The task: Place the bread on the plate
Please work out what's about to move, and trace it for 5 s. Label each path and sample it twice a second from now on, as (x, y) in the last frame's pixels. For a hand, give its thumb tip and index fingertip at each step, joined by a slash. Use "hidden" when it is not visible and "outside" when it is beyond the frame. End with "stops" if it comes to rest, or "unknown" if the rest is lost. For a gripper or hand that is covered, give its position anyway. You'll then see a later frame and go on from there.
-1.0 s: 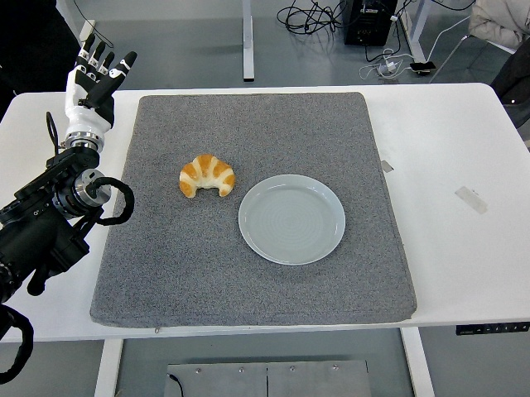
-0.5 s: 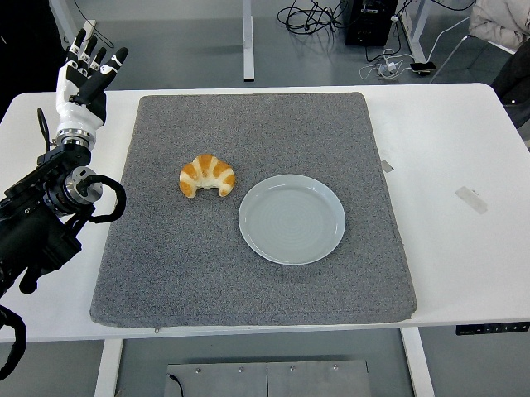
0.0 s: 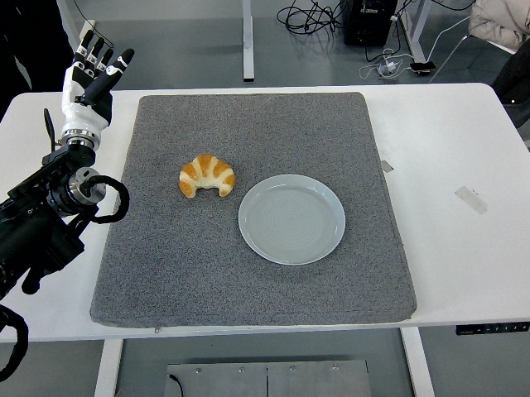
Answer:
white and black robot hand: (132, 50)/(91, 31) (130, 45)/(89, 23) (130, 38)/(87, 19) (136, 28)/(90, 12) (180, 119)/(180, 66) (209, 171)/(232, 106) (202, 180)/(229, 118) (200, 194)/(228, 134) (202, 197)/(229, 140) (206, 193)/(230, 148) (211, 187)/(230, 161)

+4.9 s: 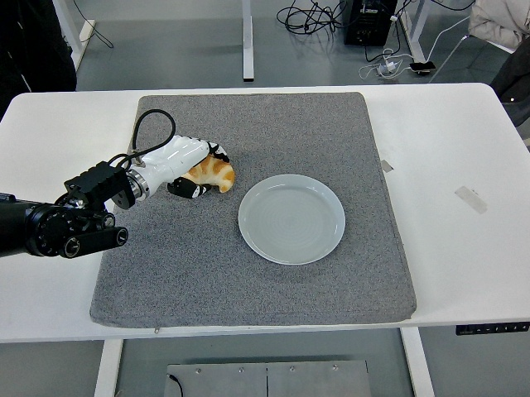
croissant: (208, 172) (209, 172) (236, 141) (262, 133) (283, 164) (289, 195) (285, 212) (285, 222) stops
white and black robot hand: (210, 187)/(229, 160) (212, 185)/(230, 162) (240, 154)/(260, 130) (266, 146)/(289, 123) (286, 176)/(311, 156) (293, 205)/(317, 188) (286, 222)/(311, 206) (283, 239)/(324, 207) (289, 227)/(334, 184) (298, 161)/(319, 96) (241, 93)/(226, 33)

